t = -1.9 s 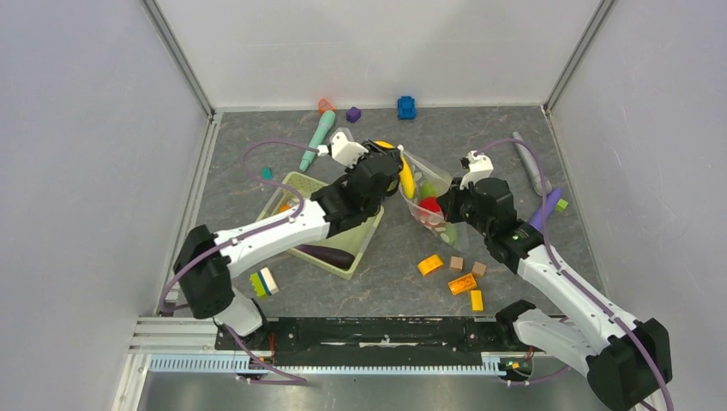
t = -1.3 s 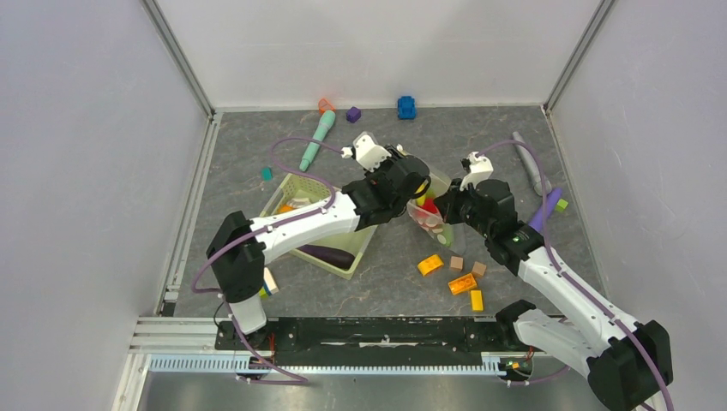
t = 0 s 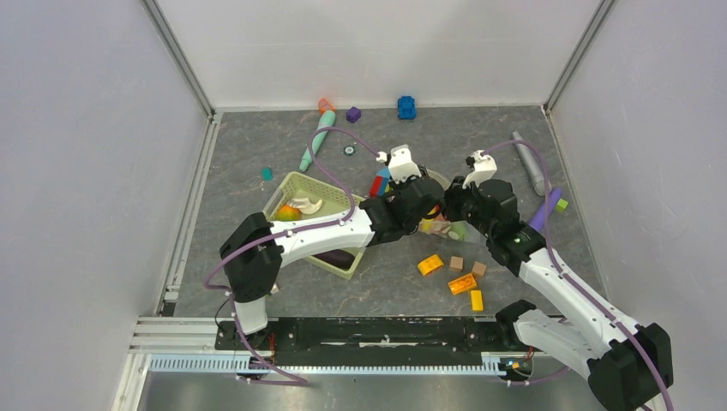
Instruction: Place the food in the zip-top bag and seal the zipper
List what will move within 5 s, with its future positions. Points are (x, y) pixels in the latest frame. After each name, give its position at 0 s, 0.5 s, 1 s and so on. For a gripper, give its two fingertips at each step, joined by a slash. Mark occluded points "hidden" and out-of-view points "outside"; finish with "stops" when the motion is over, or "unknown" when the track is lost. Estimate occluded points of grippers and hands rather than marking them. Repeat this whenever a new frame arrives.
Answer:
light green toy fruit: hidden hidden hidden (425, 193) (425, 193) (424, 196) (416, 209) (419, 210) (435, 197) stops
robot's left gripper: (422, 188)/(433, 185) (425, 188)/(436, 186) (415, 189)/(438, 187) (408, 184)/(443, 186) (367, 198)/(401, 195) (391, 208)/(391, 208) (415, 175)/(415, 175) (422, 176)/(422, 176) (397, 160)/(428, 175) (325, 180)/(359, 181) (287, 212)/(316, 199)
robot's right gripper: (434, 196)/(435, 196) (435, 198)/(436, 198) (437, 199)/(438, 198) (434, 197)/(435, 197) (433, 198)/(433, 198) (432, 201)/(436, 200) (447, 187)/(462, 182) (454, 185)/(466, 180) (468, 187)/(468, 187) (458, 188)/(458, 188) (453, 189)/(453, 189)

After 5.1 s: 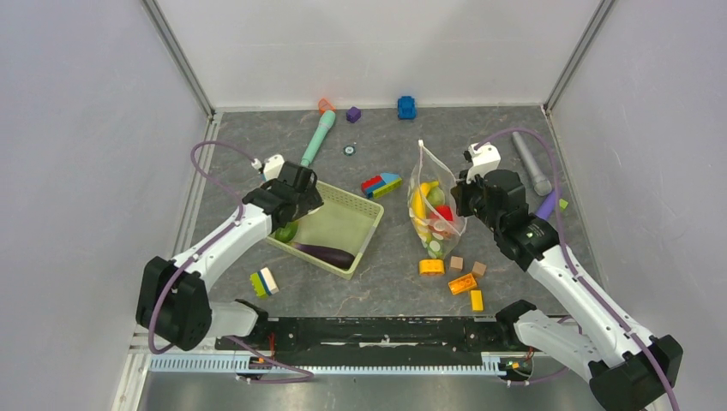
white mushroom: (304, 205) (304, 205) (304, 205) (304, 205) (303, 205) (307, 203) (350, 176) (401, 172) (433, 186) (434, 197) (438, 210)
robot's left gripper: (285, 216)/(313, 201) (291, 217)/(309, 198) (295, 212)/(308, 196) (298, 212)/(305, 201) (302, 203)/(302, 203) (305, 195)/(305, 195) (351, 177)/(351, 177) (412, 169)/(412, 169) (434, 188)/(434, 188) (422, 192)/(437, 198) (416, 189)/(446, 203)

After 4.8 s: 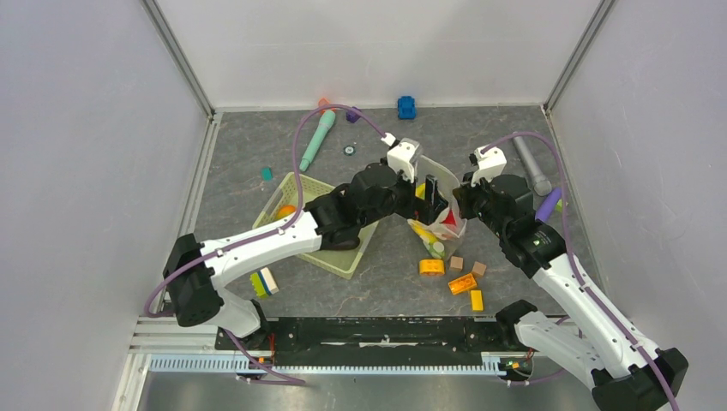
orange-green mango: (287, 223) hidden hidden (287, 225) (287, 225) (288, 225) (291, 225) (296, 220) (323, 188) (401, 179) (430, 179)
robot's left gripper: (417, 189)/(447, 203) (378, 180)/(412, 189) (303, 203)/(336, 197) (276, 219)/(307, 209) (270, 228)/(299, 217) (274, 229)/(302, 219) (278, 230)/(302, 221) (284, 227)/(302, 220) (315, 192)/(334, 185) (398, 182)/(412, 188) (429, 195)/(448, 194)

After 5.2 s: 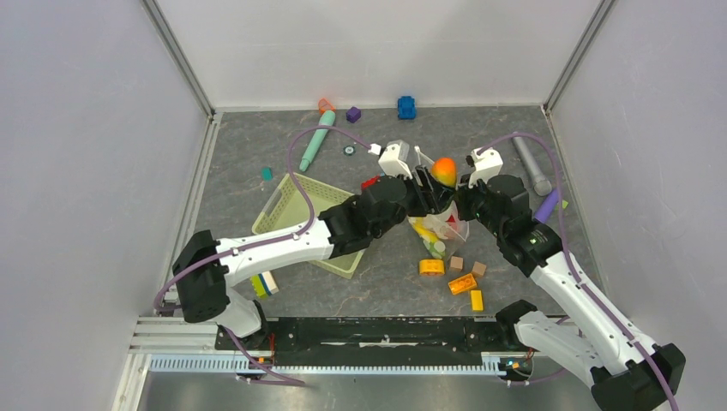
orange-green mango: (443, 179) (443, 176) (441, 186) (437, 207) (431, 202) stops
robot's left gripper: (433, 190)/(453, 189) (439, 180)/(458, 177) (433, 191)/(453, 190) (426, 188)/(456, 188) (425, 188)/(458, 190) (416, 183)/(449, 193) (347, 165)/(379, 186) (350, 146)/(364, 185) (338, 204)/(340, 238) (332, 213)/(337, 242) (335, 220)/(338, 245)

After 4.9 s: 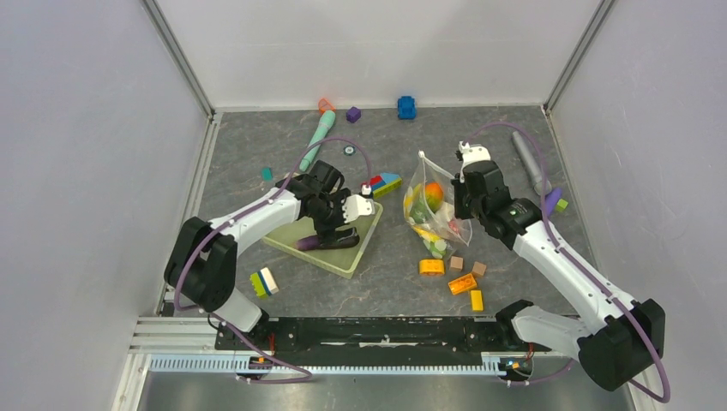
clear zip-top bag: (436, 207) (436, 207) (436, 207) (434, 208) (434, 208) (434, 209) (434, 210) (435, 211) (436, 215) (435, 218) (431, 222)
orange-green mango: (432, 198) (432, 198) (431, 198) (428, 200) (428, 201) (427, 204) (425, 208) hidden (423, 207) hidden (416, 217)
purple eggplant: (327, 241) (326, 239) (329, 223) (335, 192) (362, 152) (409, 157) (429, 183) (432, 198) (436, 204) (437, 197) (434, 213)
robot's left gripper: (335, 219)/(338, 244) (336, 227)/(338, 249) (339, 227)/(341, 242) (344, 176)/(352, 193) (357, 131)/(371, 140) (402, 139)/(417, 142) (424, 167)/(441, 170) (425, 190)/(443, 193) (426, 194)/(445, 196) (431, 185)/(452, 186) (426, 200)/(446, 201)

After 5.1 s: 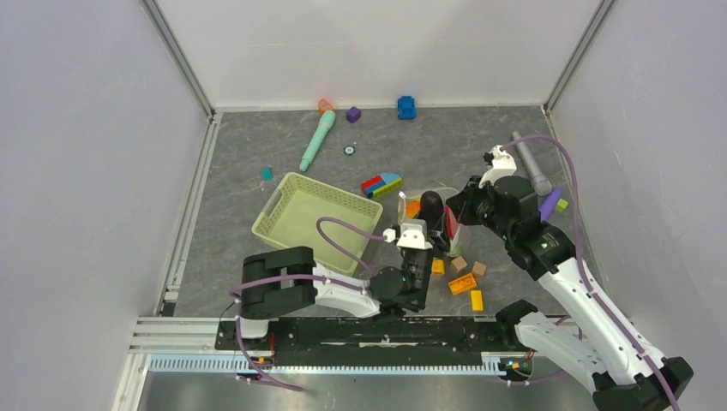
orange-green mango: (416, 217) (418, 224) (416, 229) (415, 231) (415, 232) (415, 232) (415, 231) (415, 229) (416, 226) stops
purple eggplant: (433, 219) (429, 252) (425, 255) (418, 257) (417, 257) (417, 257) (416, 255) (415, 252) (415, 249) (414, 247) (413, 238)
robot's left gripper: (426, 210)/(446, 212) (417, 226)/(456, 229) (412, 220)/(453, 228) (397, 216)/(435, 233) (337, 196)/(370, 202) (366, 228)/(395, 239) (389, 223)/(409, 228) (404, 210)/(404, 210) (406, 207)/(406, 207) stops
robot's right gripper: (448, 200)/(448, 200) (446, 200)/(446, 200) (442, 199)/(443, 199) (441, 201)/(441, 201) (443, 202)/(443, 202) (443, 202)/(443, 202) (441, 204)/(441, 204) (427, 211)/(441, 198) (413, 246)/(421, 206) (393, 264)/(399, 231) (393, 246)/(400, 227)

